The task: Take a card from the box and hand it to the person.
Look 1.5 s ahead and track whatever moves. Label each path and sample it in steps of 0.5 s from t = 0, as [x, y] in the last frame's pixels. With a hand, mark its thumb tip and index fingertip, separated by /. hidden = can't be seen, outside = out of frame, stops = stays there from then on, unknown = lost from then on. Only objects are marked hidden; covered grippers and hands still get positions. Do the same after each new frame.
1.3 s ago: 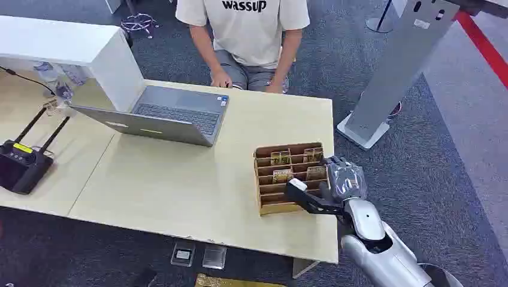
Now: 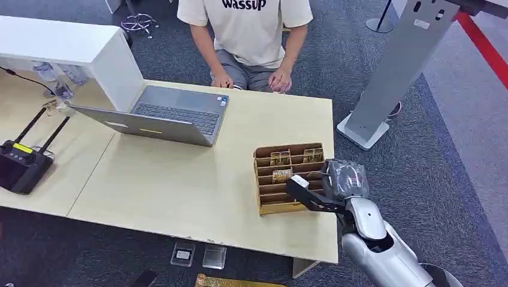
small printed card: [316, 174] [308, 143] [299, 118] [293, 122]
robot hand: [324, 177]/[324, 167] [319, 146]/[319, 139] [314, 124]/[313, 115] [307, 134]/[310, 113]
human hand on the right: [270, 82]/[273, 90] [289, 100]/[292, 109] [303, 114]/[306, 124] [301, 117]/[302, 126]

